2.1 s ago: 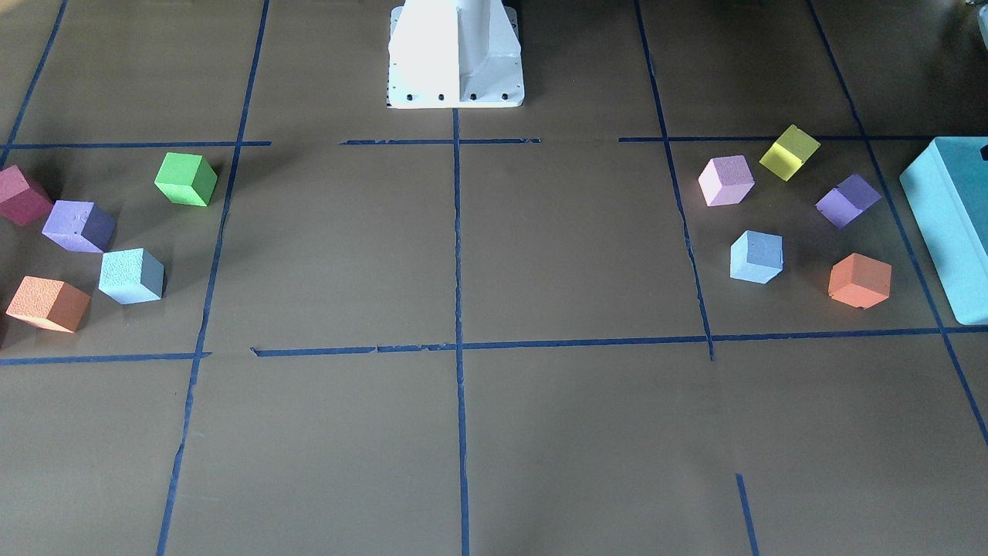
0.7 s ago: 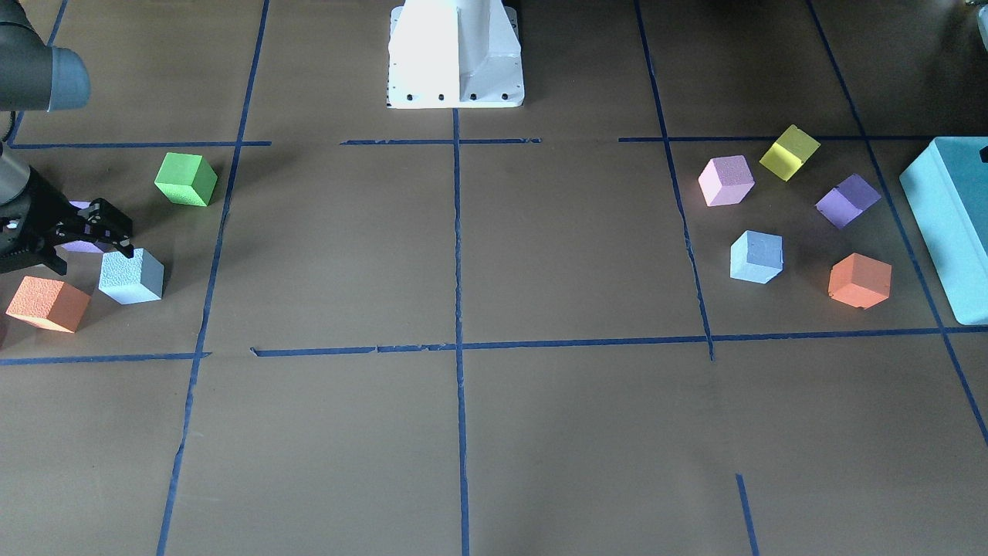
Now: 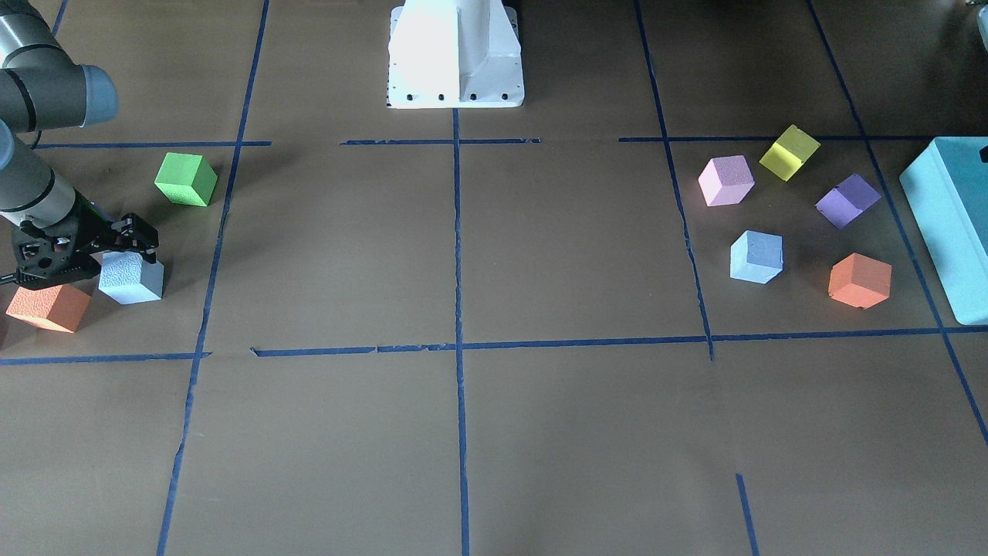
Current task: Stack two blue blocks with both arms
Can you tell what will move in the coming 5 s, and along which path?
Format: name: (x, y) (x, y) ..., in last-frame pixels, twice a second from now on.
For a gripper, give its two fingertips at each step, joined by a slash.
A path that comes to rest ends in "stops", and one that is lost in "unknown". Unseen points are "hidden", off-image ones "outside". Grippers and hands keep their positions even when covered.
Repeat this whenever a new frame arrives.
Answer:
light blue block: (131, 275) (134, 279) (217, 286) (309, 278) (401, 266) (471, 256) stops
robot's left gripper: outside/(985, 160) outside/(985, 160) outside/(985, 160) outside/(985, 160) outside/(985, 160) outside/(985, 160) outside/(986, 162) outside outside (917, 220)/(859, 202) (819, 251)/(764, 237)
robot's right gripper: (155, 260)/(97, 274) (164, 269)/(119, 280) (226, 280)/(191, 289) (406, 269)/(372, 271) (485, 253)/(453, 252) (501, 250)/(448, 248) (447, 274)/(386, 276) (184, 286)/(113, 306) outside outside outside

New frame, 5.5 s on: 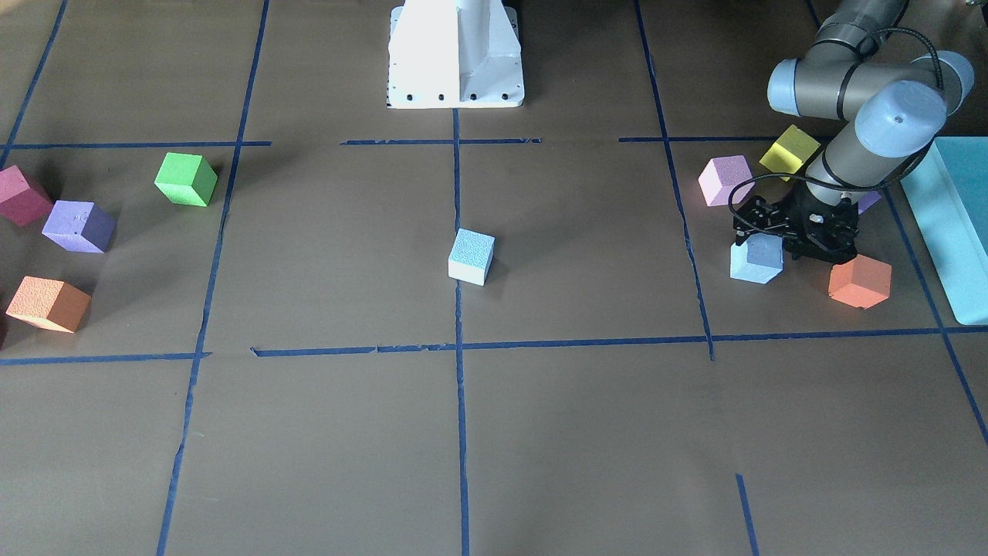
light blue block: (756, 256) (737, 260) (714, 264) (617, 253) (520, 242) (474, 236) stops
robot's left gripper: (790, 256)/(738, 242) (776, 264)/(727, 252) (722, 270)/(692, 264) (570, 249)/(539, 246) (481, 237)/(449, 232) (492, 242)/(462, 236) (494, 237)/(447, 227) (514, 234)/(458, 220) (697, 248)/(637, 225) (973, 234)/(906, 227) outside

